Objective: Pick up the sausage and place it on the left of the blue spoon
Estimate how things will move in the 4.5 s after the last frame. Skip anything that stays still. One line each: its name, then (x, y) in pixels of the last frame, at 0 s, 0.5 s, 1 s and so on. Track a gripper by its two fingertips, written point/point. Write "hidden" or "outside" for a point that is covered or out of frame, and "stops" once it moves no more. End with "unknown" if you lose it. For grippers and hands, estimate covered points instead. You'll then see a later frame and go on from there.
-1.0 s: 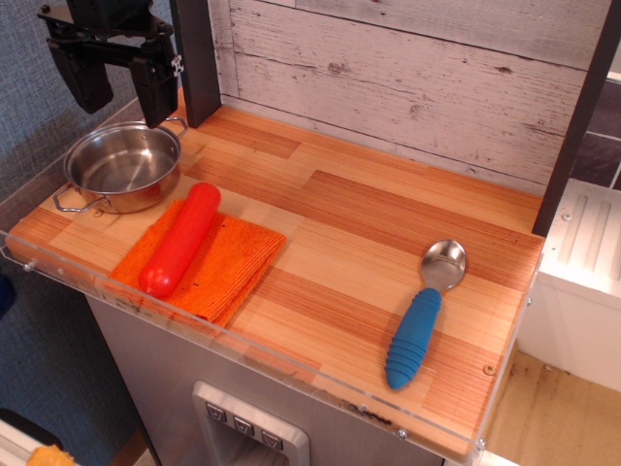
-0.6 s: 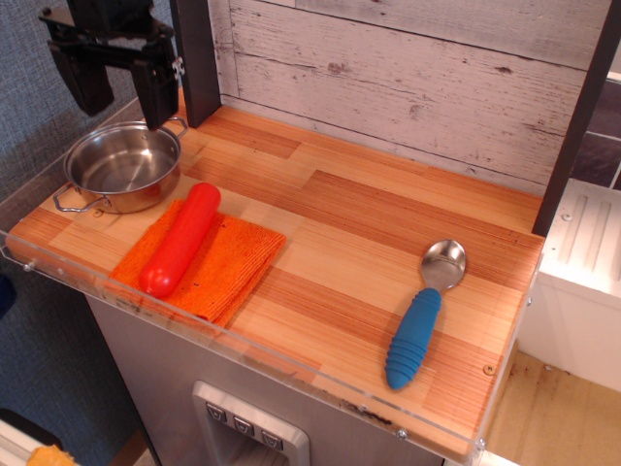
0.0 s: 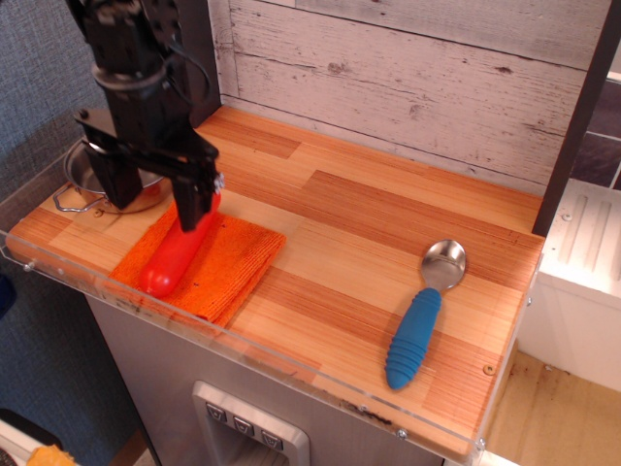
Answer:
red sausage: (181, 240) (181, 240) (186, 228) (218, 214) (296, 249) (332, 283) (359, 309) (369, 315) stops
orange folded cloth: (197, 264) (197, 264) (201, 262) (209, 257) stops
black robot gripper: (124, 204)/(190, 228) (136, 243)/(194, 266) (152, 244)/(196, 263) (186, 230)/(228, 249) (262, 264)/(304, 287) (296, 298)/(338, 323) (304, 320)/(360, 355) (280, 268)/(347, 303) (237, 203)/(302, 233) (206, 200)/(269, 234)

